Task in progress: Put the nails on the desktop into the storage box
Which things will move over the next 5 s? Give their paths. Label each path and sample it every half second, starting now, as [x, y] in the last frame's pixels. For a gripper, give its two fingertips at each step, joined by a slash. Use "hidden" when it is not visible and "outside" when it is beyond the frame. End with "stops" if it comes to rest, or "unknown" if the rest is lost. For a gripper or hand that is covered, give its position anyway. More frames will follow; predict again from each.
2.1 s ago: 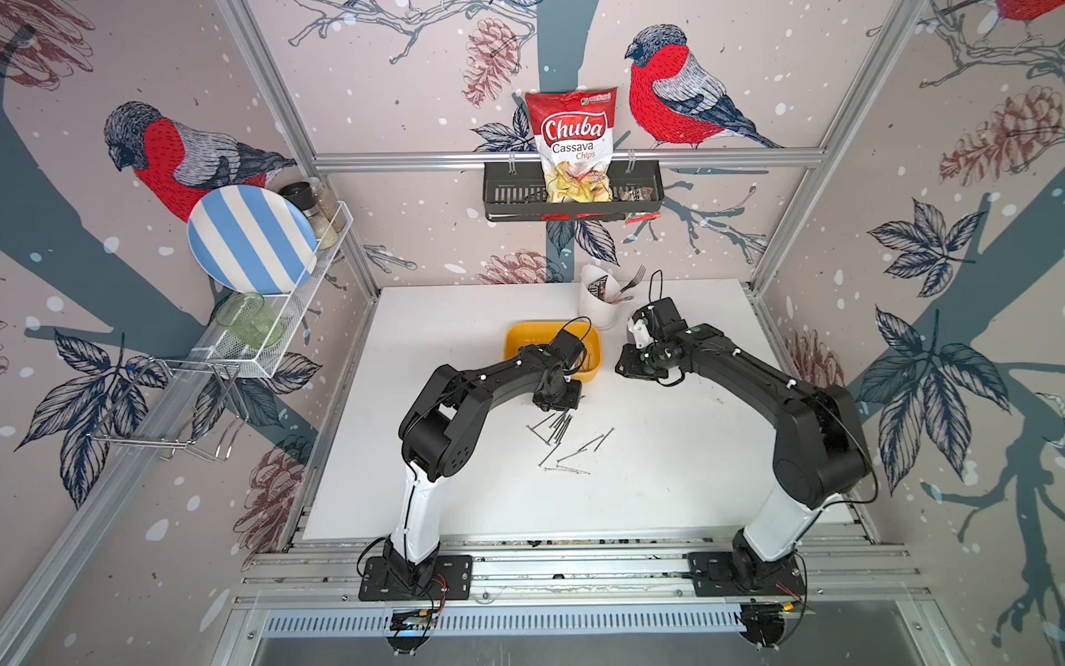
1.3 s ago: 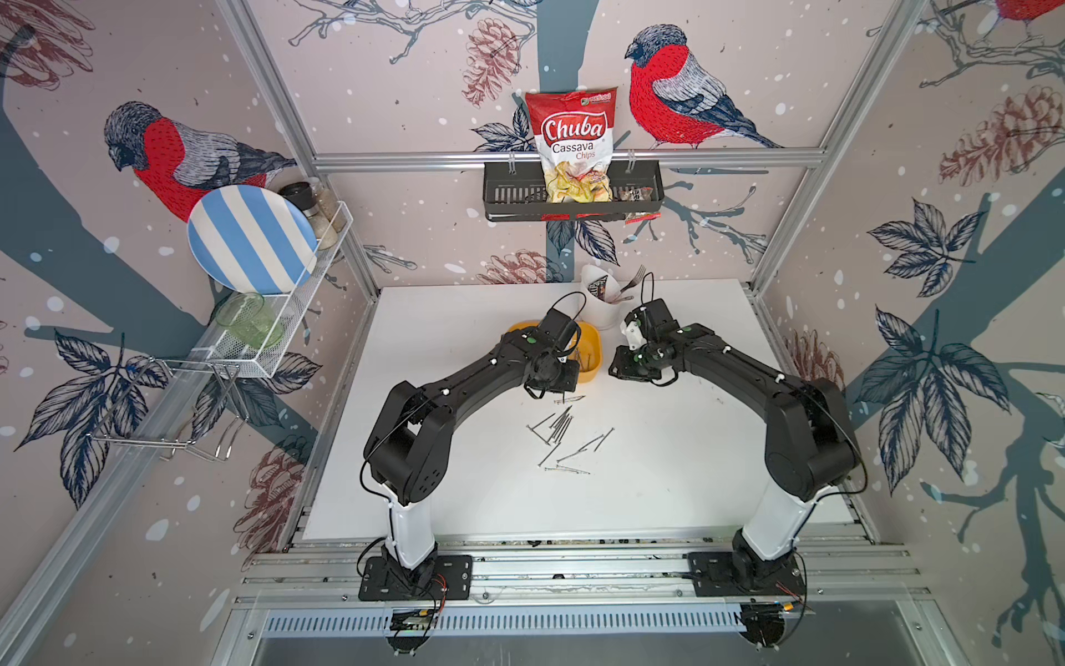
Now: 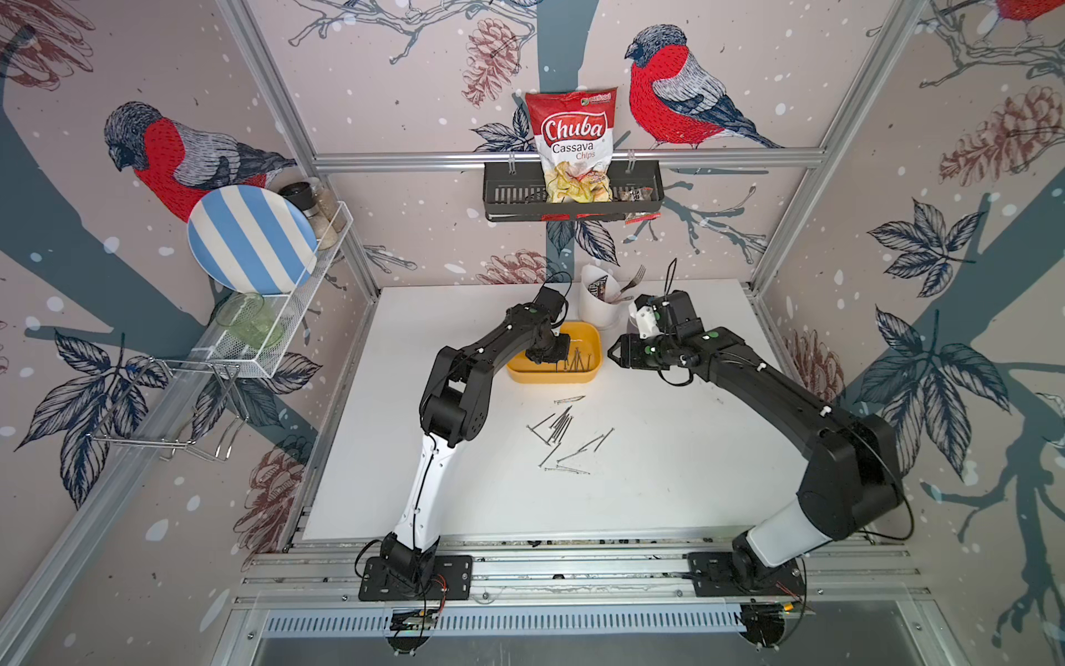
left gripper: [554, 360]/[561, 360] [554, 360]/[562, 360] [554, 349]/[562, 349] [542, 366]/[550, 364] [537, 401]/[546, 396] [538, 421]/[546, 416] [538, 427]/[544, 422] [538, 425]/[545, 420] [539, 423]/[546, 418] [536, 423]/[543, 418] [530, 418]/[536, 412]
right gripper: [606, 351]/[611, 360] [606, 355]/[611, 363] [602, 358]/[607, 367] [594, 363]/[599, 371] [594, 384]/[601, 391] [595, 410]/[604, 416] [594, 425]/[604, 430] [599, 427]/[608, 432] [604, 428]/[612, 433] [607, 433]/[612, 435] [601, 417]/[606, 418]

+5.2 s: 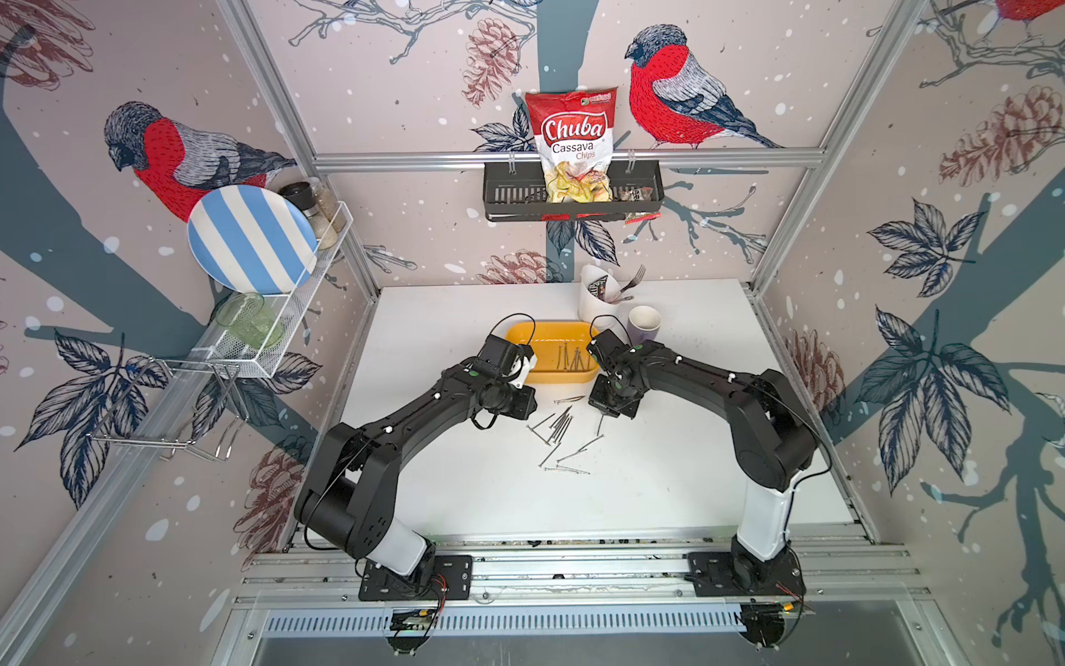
thin dark nail: [601, 423] [595, 390] [589, 357] [584, 354] [580, 357] [577, 358] hidden [577, 358] hidden hidden hidden
right gripper: [599, 411]/[604, 413] [592, 378]/[597, 380] [586, 345]/[591, 347] [581, 345]/[586, 346] [577, 350]/[583, 352] [572, 360]/[582, 364] [578, 404]/[588, 409] [589, 430]/[598, 435] [593, 436]/[600, 440] [593, 427]/[598, 430] [591, 412]/[596, 413]

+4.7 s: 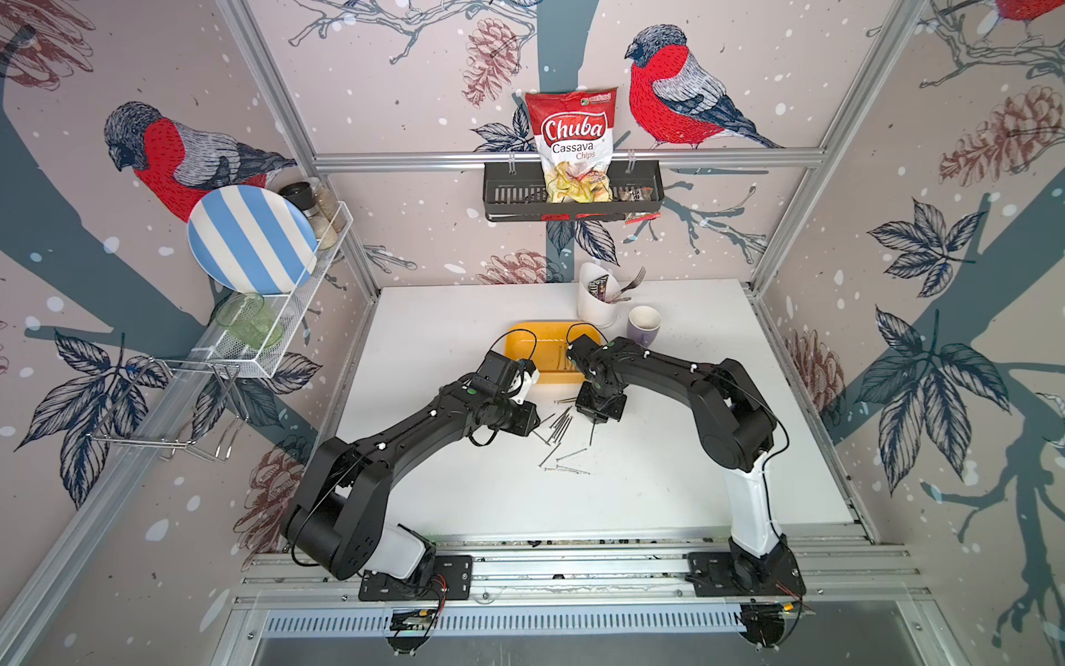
thin dark nail: [591, 433] [594, 418] [581, 360] [578, 359] [575, 358] [574, 360] [574, 360] [574, 360] hidden hidden [574, 360]
right gripper: [591, 420]/[596, 421] [591, 405]/[596, 406] [577, 353]/[582, 355] [576, 351]/[581, 353] [574, 351]/[579, 353] [572, 353]/[579, 355] [566, 346]/[575, 349] [554, 343]/[562, 346] [554, 390]/[563, 393] [555, 432]/[565, 435] [560, 456]/[570, 457]

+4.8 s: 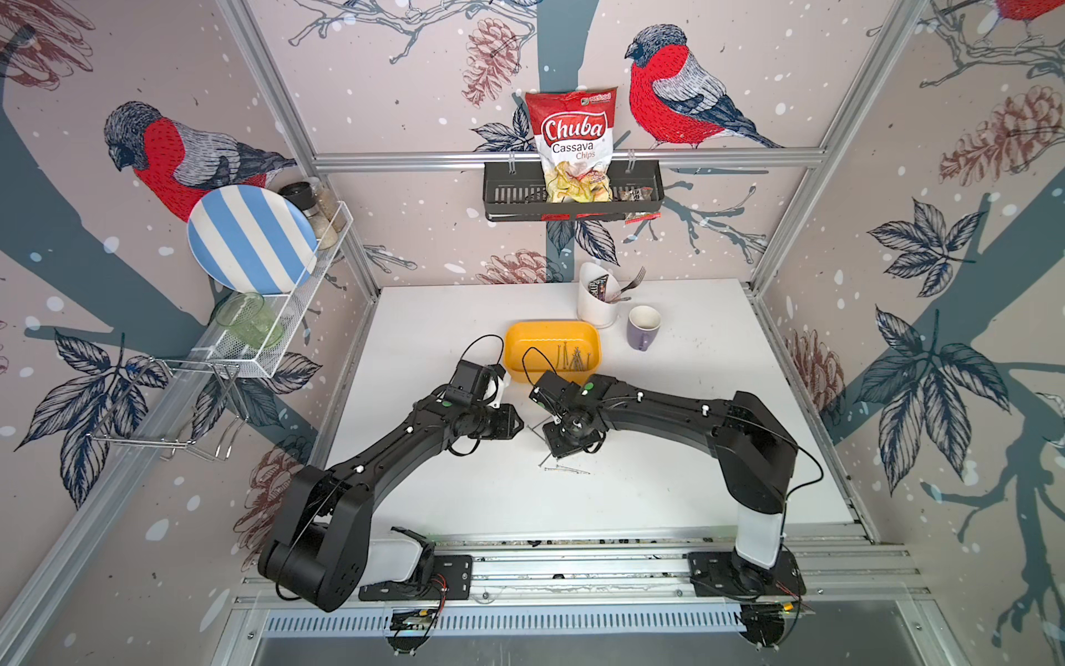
thin dark nail: [571, 455] [571, 455] [571, 455] [571, 455] hidden hidden hidden [589, 423] [580, 355] [571, 356] [567, 360]
right gripper: [556, 453]/[566, 455] [567, 461]/[576, 460] [569, 461]/[577, 461] [567, 460]/[572, 461] [557, 461]/[562, 463] [563, 460]/[568, 461] [572, 455]/[577, 455] [584, 420]/[589, 420] [576, 348]/[581, 349] [567, 346]/[572, 348] [566, 353]/[571, 355]

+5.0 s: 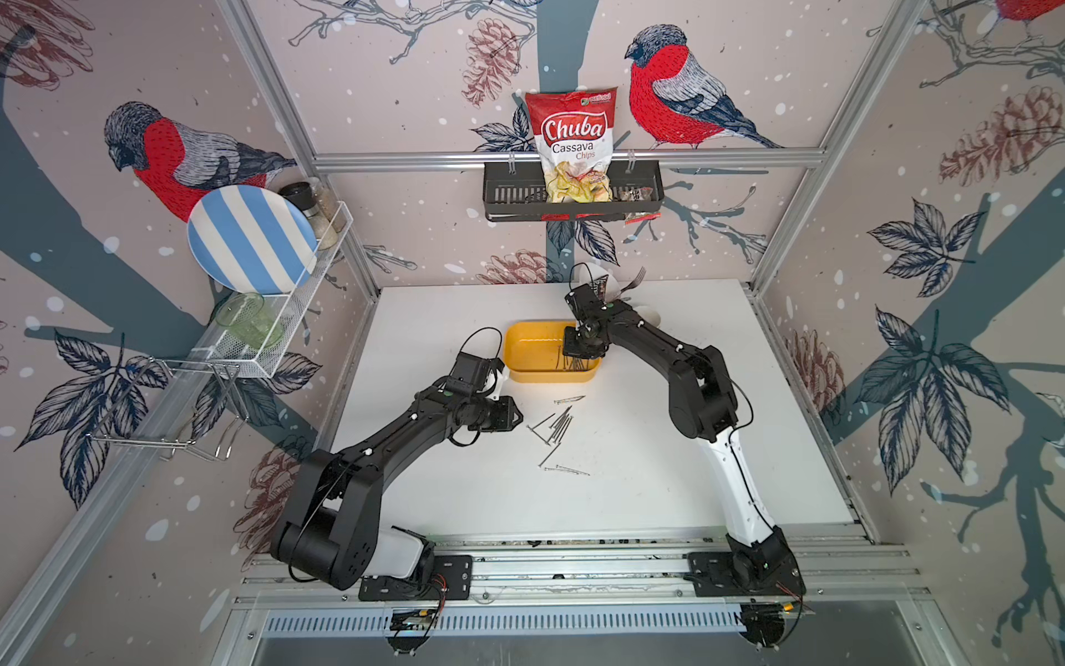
thin dark nail: [543, 421] [543, 421] hidden hidden hidden hidden hidden hidden [536, 387] [563, 347] [566, 358]
thin dark nail: [538, 435] [538, 435] [538, 435] hidden hidden hidden hidden hidden [520, 408] [510, 407] [507, 410]
left gripper: [517, 425]/[524, 416] [517, 427]/[524, 418] [499, 432]/[506, 424] [488, 433]/[495, 426] [489, 432]/[496, 425] [489, 431]/[496, 425] [489, 431]/[496, 424] [489, 430]/[496, 422] [490, 428]/[497, 420] [493, 420]/[500, 412] [494, 413]/[501, 408]
right gripper: [566, 353]/[571, 355] [562, 350]/[570, 353] [537, 397]/[546, 399] [529, 430]/[538, 431] [530, 439]/[539, 439] [527, 441]/[534, 442] [524, 429]/[530, 430] [524, 409]/[530, 410] [531, 381]/[536, 382] [560, 338]/[565, 339] [563, 349]/[568, 351]

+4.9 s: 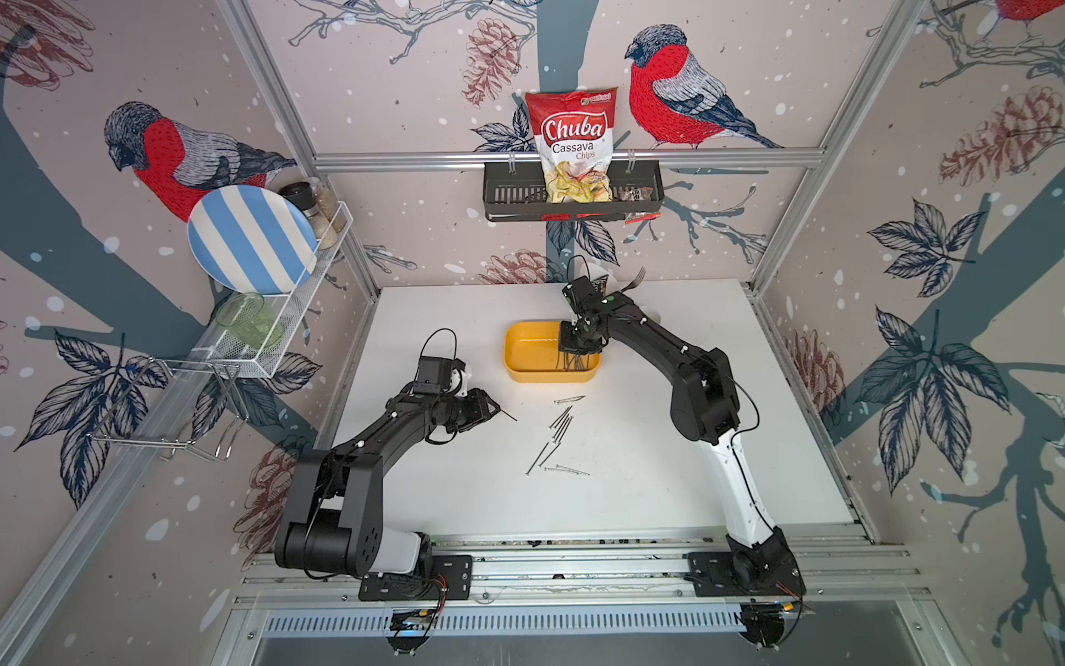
thin dark nail: [506, 411] [512, 407] [521, 403] [531, 400] [543, 400] [548, 403] hidden [538, 410] [536, 412] [537, 418] hidden
left gripper: [494, 413]/[501, 408] [493, 415]/[500, 410] [493, 416]/[499, 411] [504, 408]/[511, 400] [519, 411]/[526, 405] [546, 405]/[554, 403] [547, 411]/[556, 409] [546, 414]/[556, 413] [545, 413]/[555, 413] [540, 420]/[549, 420] [534, 425]/[543, 425]
right gripper: [562, 350]/[567, 351] [563, 348]/[571, 350] [553, 346]/[561, 350] [569, 340]/[576, 346] [581, 343]/[587, 351] stops

